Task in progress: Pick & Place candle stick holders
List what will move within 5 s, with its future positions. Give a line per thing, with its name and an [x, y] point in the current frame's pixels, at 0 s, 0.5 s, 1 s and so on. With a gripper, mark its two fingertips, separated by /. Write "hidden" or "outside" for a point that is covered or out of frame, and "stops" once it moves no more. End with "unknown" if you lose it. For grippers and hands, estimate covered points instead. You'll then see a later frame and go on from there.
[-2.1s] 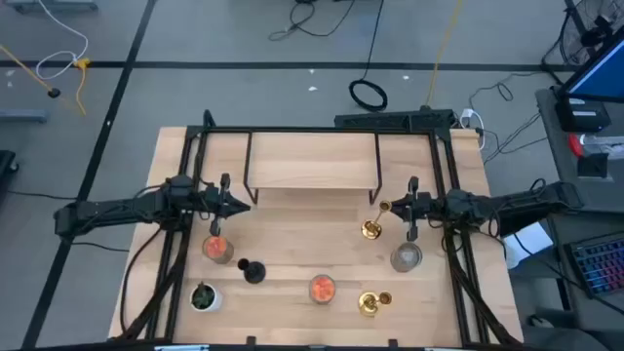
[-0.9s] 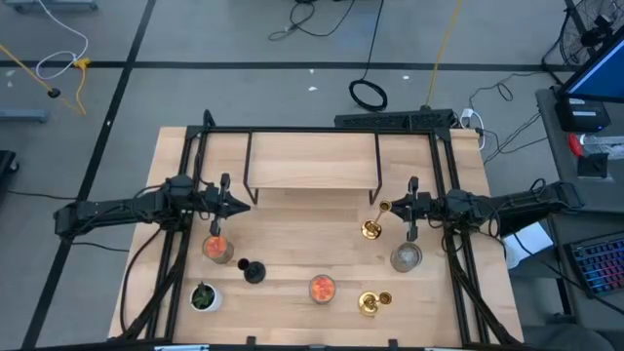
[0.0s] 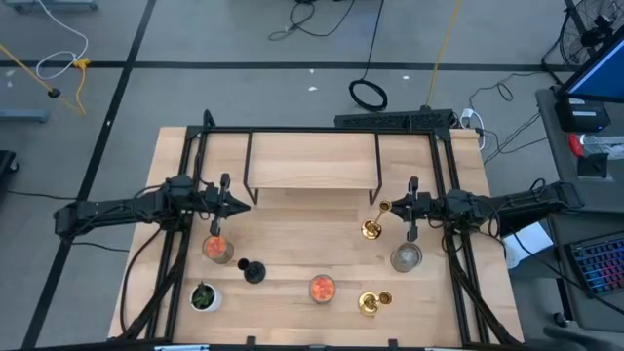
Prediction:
robot's right gripper: [382, 205]/[382, 205] [382, 205]/[382, 205] [382, 205]/[382, 205] [382, 205]/[382, 205] [382, 205]/[382, 205] [382, 205]/[382, 205] [382, 205]/[382, 205] [382, 205]/[382, 205] [385, 201]/[385, 201] [385, 204]/[385, 203] [377, 219]/[376, 209]

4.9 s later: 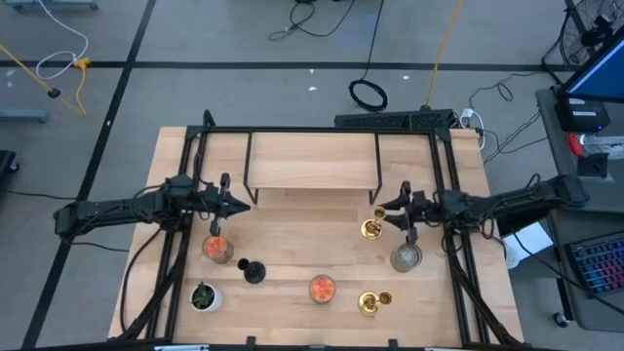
gold candlestick holder: [373, 223] [377, 221] [378, 225] [377, 218] [359, 177] [367, 130] [368, 125] [364, 122] stops
robot's left gripper: [250, 208]/[250, 209] [250, 208]/[250, 209] [250, 205]/[249, 206] [249, 204]/[249, 206] [248, 202]/[248, 203] [249, 203]/[248, 204] [249, 203]/[249, 205] [249, 203]/[249, 205] [249, 204]/[249, 206] [247, 217]/[246, 218] [244, 227]/[243, 229]
robot's right gripper: [378, 216]/[377, 207] [377, 222]/[376, 209] [376, 221]/[376, 220] [381, 210]/[380, 209] [359, 170]/[360, 169] [367, 120]/[368, 119] [368, 116]/[370, 115] [366, 118]/[371, 115] [358, 130]/[366, 122] [352, 151]/[359, 142] [344, 183]/[348, 172]

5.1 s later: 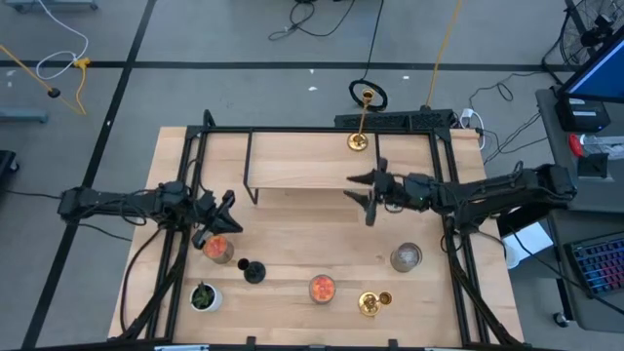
black candlestick holder: [252, 270] [252, 270] [252, 270] [252, 270] [252, 270] [259, 269] [273, 232] [286, 188] [281, 154] [277, 138] [273, 134]
robot's left gripper: [242, 232]/[241, 233] [236, 241]/[235, 243] [243, 244]/[239, 251] [249, 259]/[245, 266] [256, 270]/[251, 277] [262, 269]/[260, 271] [284, 228]/[283, 232] [298, 178]/[298, 179] [291, 135]/[292, 137] [276, 120]/[277, 122] [273, 123]/[276, 126]
robot's right gripper: [343, 192]/[346, 180] [345, 217]/[346, 204] [345, 220]/[346, 206] [345, 220]/[346, 207] [345, 220]/[346, 208] [345, 220]/[346, 208] [342, 220]/[342, 207] [341, 214]/[342, 201] [340, 202]/[342, 189] stops

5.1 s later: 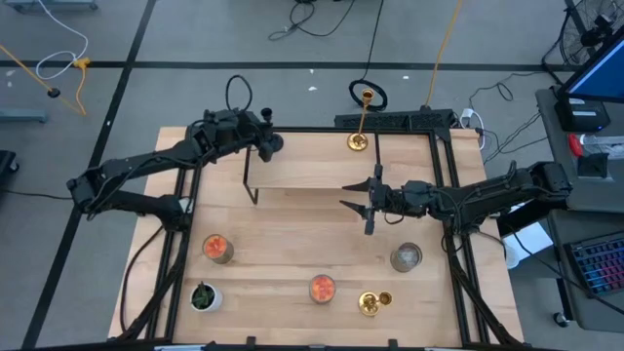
robot's left gripper: [272, 124]/[275, 128] [270, 124]/[275, 130] [262, 132]/[266, 141] [262, 168]/[262, 179] [260, 210]/[255, 220] stops
robot's right gripper: [340, 200]/[342, 188] [340, 199]/[342, 187] [339, 205]/[340, 193] [339, 207]/[340, 194] [331, 236]/[329, 224] [323, 258]/[320, 249] [329, 270]/[329, 268] [327, 275]/[326, 274] [324, 277]/[322, 272] [325, 276]/[324, 271] [321, 273]/[320, 269]

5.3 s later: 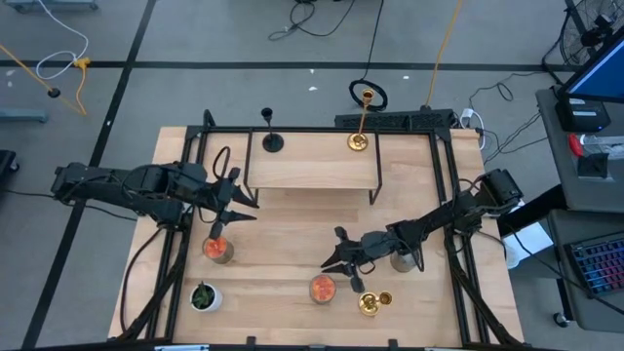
gold candlestick holder: [374, 302] [374, 302] [374, 302] [374, 302] [374, 304] [373, 305] [373, 305] [372, 304] [367, 296] [359, 282] [352, 268]
robot's left gripper: [259, 208]/[256, 218] [259, 208]/[256, 218] [259, 208]/[256, 218] [259, 208]/[256, 218] [259, 207]/[256, 217] [260, 203]/[258, 213] [260, 203]/[258, 213] [284, 223]/[281, 234] stops
robot's right gripper: [322, 273]/[321, 269] [325, 274]/[325, 272] [331, 277]/[329, 268] [378, 247]/[378, 240] [384, 295]/[382, 287] [376, 306]/[372, 298] [378, 304]/[374, 296] [384, 302]/[379, 294] [378, 310]/[373, 301] [371, 304]/[369, 301] [355, 270]/[355, 269]

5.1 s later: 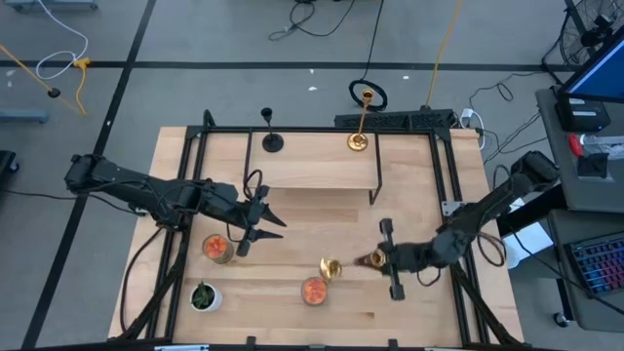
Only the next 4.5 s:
gold candlestick holder: [350, 265] [334, 187] [319, 139] [315, 135] [317, 132] stops
robot's left gripper: [286, 226]/[283, 237] [288, 217]/[286, 228] [284, 208]/[283, 219] stops
robot's right gripper: [354, 261]/[354, 260] [337, 163]/[337, 162] [318, 130]/[318, 130] [317, 125]/[318, 124] [316, 124]/[317, 123] [317, 120]/[318, 119] [317, 118]/[318, 117] [317, 118]/[319, 116] [316, 120]/[320, 115] [315, 136]/[320, 129]

